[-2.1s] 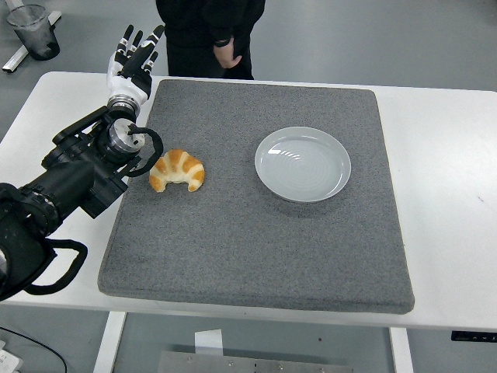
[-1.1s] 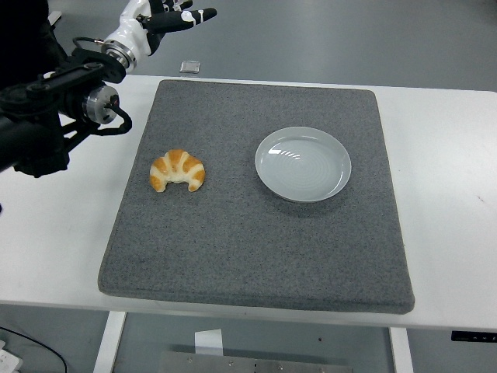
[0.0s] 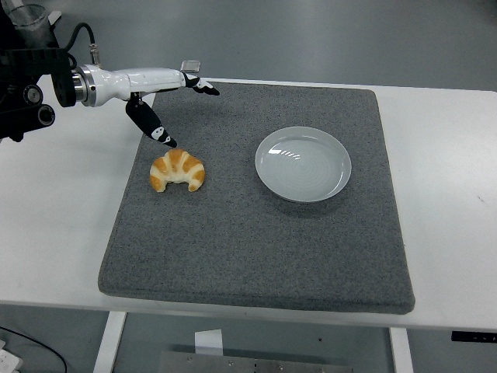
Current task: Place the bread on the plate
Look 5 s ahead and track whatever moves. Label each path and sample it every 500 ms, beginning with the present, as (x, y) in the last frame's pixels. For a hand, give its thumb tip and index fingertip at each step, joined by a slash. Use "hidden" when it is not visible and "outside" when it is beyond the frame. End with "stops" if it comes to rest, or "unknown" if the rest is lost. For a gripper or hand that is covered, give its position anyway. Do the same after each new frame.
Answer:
golden croissant: (177, 169) (177, 169) (177, 169) (177, 169) (178, 174) (179, 171) (180, 167) (188, 132) (216, 76) (258, 66) (297, 95)
five-fingered robot hand: (175, 145)/(219, 94) (179, 172)/(226, 130) (161, 181)/(210, 143) (163, 181)/(211, 143) (169, 194)/(215, 158) (174, 191)/(213, 163) (182, 182)/(207, 168) (194, 148)/(216, 132) (223, 94)/(247, 76) (263, 83)/(289, 64) (300, 109)/(327, 92)

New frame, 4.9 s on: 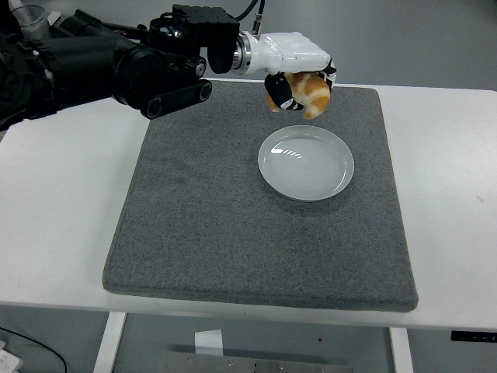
golden croissant: (300, 92) (289, 105) (285, 130) (286, 153) (282, 160) (278, 161) (276, 158) (276, 155) (278, 154) (283, 151) (286, 158)
five-fingered robot hand: (302, 107)/(330, 89) (290, 118)/(316, 102) (288, 144)/(312, 130) (288, 164)/(312, 152) (283, 171)/(307, 160) (279, 171)/(303, 160) (278, 167)/(301, 157) (277, 164)/(301, 155) (278, 164)/(305, 152) (279, 163)/(316, 146) (280, 162)/(329, 131)

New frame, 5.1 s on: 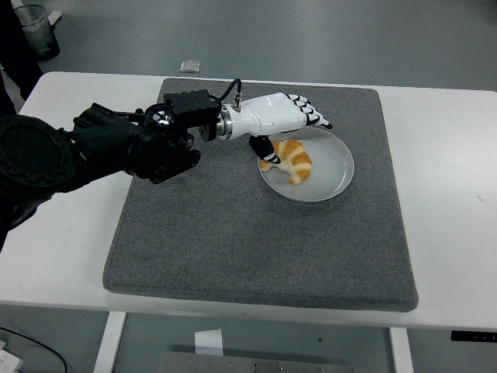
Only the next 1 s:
five-fingered robot hand: (280, 162)/(332, 127) (307, 127)/(354, 73) outside

